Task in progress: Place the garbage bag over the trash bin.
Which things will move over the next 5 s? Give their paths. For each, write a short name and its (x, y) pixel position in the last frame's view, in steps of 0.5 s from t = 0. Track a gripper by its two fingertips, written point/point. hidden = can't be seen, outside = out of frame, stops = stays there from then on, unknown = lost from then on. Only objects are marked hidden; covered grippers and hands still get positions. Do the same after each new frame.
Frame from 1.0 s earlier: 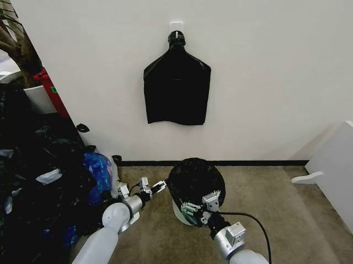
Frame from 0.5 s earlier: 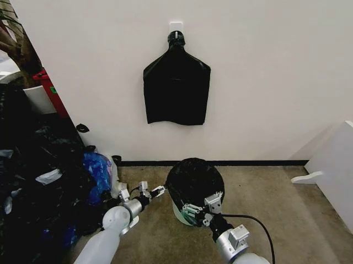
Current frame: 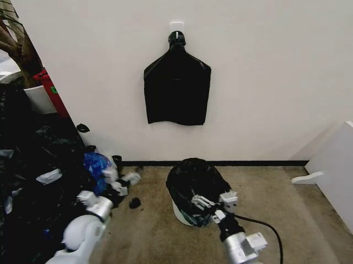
robot's left gripper: (125, 164)/(142, 165) (94, 177)/(118, 183) (108, 175)/(130, 180) (121, 167)/(142, 172) (145, 202)/(163, 211) (160, 207)/(176, 213) (174, 211)/(189, 215) (175, 211)/(190, 212) (173, 220)/(186, 218) (167, 211)/(180, 211) (157, 177)/(175, 187)
robot's right gripper: (216, 176)/(193, 180) (233, 196)/(208, 199) (221, 206)/(196, 210) (258, 185)/(235, 187) (274, 191)/(253, 194) (275, 193)/(253, 194) (278, 195)/(256, 195) (283, 196)/(260, 196) (283, 197)/(260, 197) (283, 194)/(260, 194) (278, 193)/(254, 193)

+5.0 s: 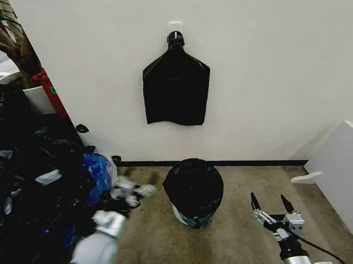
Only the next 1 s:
robot's left gripper: (157, 177)/(175, 187) (86, 173)/(113, 176) (95, 179)/(121, 181)
robot's right gripper: (278, 193)/(254, 193) (268, 192)/(242, 191) (280, 195)/(253, 193)

